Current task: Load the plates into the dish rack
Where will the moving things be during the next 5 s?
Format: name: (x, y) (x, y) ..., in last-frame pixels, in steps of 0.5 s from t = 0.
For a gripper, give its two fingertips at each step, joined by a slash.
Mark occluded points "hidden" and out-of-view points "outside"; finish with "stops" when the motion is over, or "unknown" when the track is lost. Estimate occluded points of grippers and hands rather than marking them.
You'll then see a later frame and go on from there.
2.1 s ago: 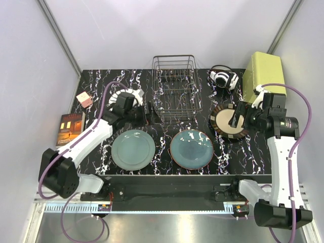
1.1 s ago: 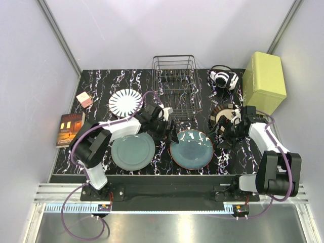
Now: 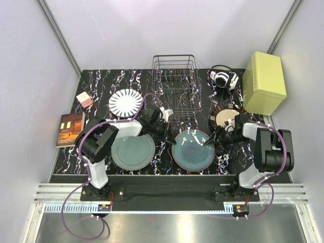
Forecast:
dark teal plate with brown rim: (193, 150) (191, 149) (191, 148) (192, 147) (191, 143) (194, 116) (201, 77) hidden hidden hidden hidden
left gripper: (176, 144)/(172, 142) (175, 141)/(171, 140) (175, 141)/(171, 140) (175, 142)/(171, 140) (177, 140)/(172, 138) (166, 122)/(160, 115) (142, 96)/(141, 82) (139, 99)/(138, 84) (138, 100)/(137, 86) stops
right gripper: (204, 145)/(214, 149) (201, 146)/(211, 148) (200, 147)/(209, 147) (200, 143)/(208, 144) (201, 142)/(207, 142) (205, 115)/(210, 116) (211, 79)/(215, 80) (193, 61)/(198, 61) (183, 61)/(188, 61) (183, 64)/(188, 64) (184, 67)/(190, 66)

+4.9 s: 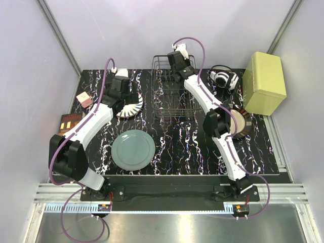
grey-green plate: (133, 150) (133, 150) (133, 150) (133, 150) (138, 150) (148, 147) (152, 145) (157, 148) (160, 150) (161, 150) (162, 134)
left gripper: (138, 102)/(137, 87) (138, 102)/(137, 87) (126, 122)/(130, 106) (124, 137)/(110, 136) (124, 146)/(114, 148) (131, 148)/(124, 150) (135, 149)/(130, 150) (140, 154)/(135, 154) (143, 161)/(139, 161) (145, 159)/(139, 162) (141, 140)/(132, 141)
right gripper: (184, 67)/(189, 67) (181, 67)/(193, 63) (175, 81)/(187, 83) (167, 128)/(182, 126) (161, 141)/(172, 145) (160, 148)/(171, 152) (165, 148)/(173, 150) (170, 148)/(177, 149) (174, 146)/(180, 147) (175, 145)/(181, 146) (176, 129)/(181, 130)

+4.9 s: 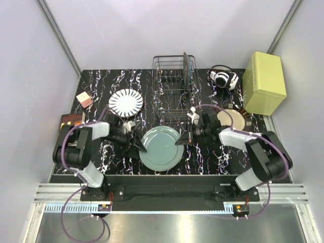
grey-green plate: (161, 148) (163, 98) (172, 67) (168, 50) (172, 58) (173, 61) (174, 62) (175, 63) (174, 63) (169, 62) (171, 64)
left gripper: (146, 151)/(138, 158) (129, 113)/(118, 99) (125, 116)/(113, 101) (125, 116)/(113, 102) (125, 118)/(113, 104) stops
right gripper: (175, 144)/(181, 144) (178, 95)/(182, 96) (182, 68)/(186, 69) (167, 53)/(172, 53) (170, 60)/(175, 59) (172, 62)/(176, 61) (172, 63)/(177, 62) (173, 64)/(178, 63) (172, 64)/(177, 63) (168, 64)/(173, 63) (169, 66)/(174, 65)

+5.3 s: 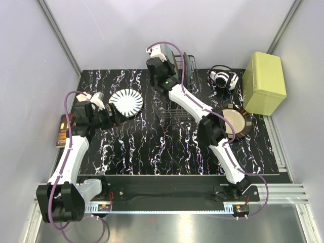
grey-green plate: (172, 65) (174, 66) (174, 69) (173, 71) stops
white plate with blue stripes: (126, 103) (126, 103) (126, 103) (126, 103) (126, 103) (126, 103) (128, 107) (136, 124) (149, 149) (160, 157) (162, 154)
left gripper: (126, 120)/(113, 106) (126, 120)/(113, 106) (124, 118)/(113, 104) (118, 111)/(108, 95) (110, 97)/(101, 88) (116, 100)/(105, 106) (116, 110)/(108, 114) (119, 131)/(115, 132) (131, 155)/(127, 155) (141, 160)/(137, 159) (144, 158)/(140, 157)
right gripper: (170, 67)/(175, 66) (171, 68)/(176, 67) (170, 69)/(177, 67) (169, 64)/(186, 61) (174, 57)/(197, 59) (178, 78)/(190, 85) (182, 93)/(192, 99) (180, 113)/(192, 117) (177, 143)/(189, 147) (176, 153)/(186, 159) (174, 155)/(183, 158)

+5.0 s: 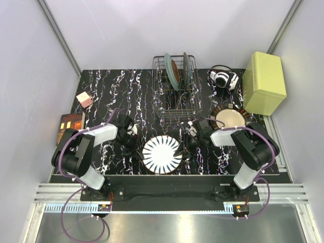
grey-green plate: (172, 72) (172, 72) (172, 72) (172, 72) hidden hidden (181, 71) stops
white plate with blue stripes: (162, 154) (160, 123) (158, 84) (157, 52) (159, 53) (169, 56) (170, 62) (171, 70) (175, 72) stops
left gripper: (144, 158)/(140, 157) (135, 149)/(128, 144) (124, 136)/(114, 127) (115, 126)/(102, 113) (115, 127)/(103, 113) (116, 127)/(103, 114) (116, 127)/(103, 114) (116, 128)/(103, 115) (116, 128)/(103, 115) (117, 126)/(106, 112) (119, 125)/(111, 107)
right gripper: (174, 155)/(183, 158) (171, 125)/(177, 127) (168, 88)/(173, 89) (164, 57)/(168, 58) (159, 58)/(163, 57) (167, 61)/(171, 60) (168, 65)/(173, 64) (167, 70)/(173, 67) (165, 70)/(175, 66) (187, 74)/(197, 77) (212, 100)/(222, 113)

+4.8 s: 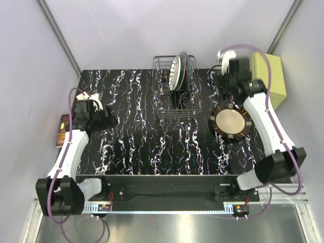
cream plate with dark patterned rim: (230, 121) (230, 121) (230, 121) (227, 122) (213, 139) (194, 145) (194, 149) (194, 149) (194, 149) (194, 150) (196, 152)
left gripper: (117, 125)/(109, 107) (121, 125)/(113, 107) (121, 125)/(113, 107) (121, 125)/(112, 107) (120, 125)/(112, 107) (120, 125)/(112, 108) (121, 131)/(113, 114) (144, 145)/(136, 128) (172, 143)/(164, 129) (177, 145)/(170, 140) (178, 147)/(172, 143)
right gripper: (214, 81)/(222, 95) (209, 126)/(221, 137) (211, 129)/(220, 136) (208, 131)/(215, 137) (200, 148)/(205, 153) (191, 154)/(195, 158) (193, 158)/(198, 165) (198, 140)/(207, 150) (214, 127)/(225, 129) (208, 139)/(218, 142) (207, 145)/(216, 145)

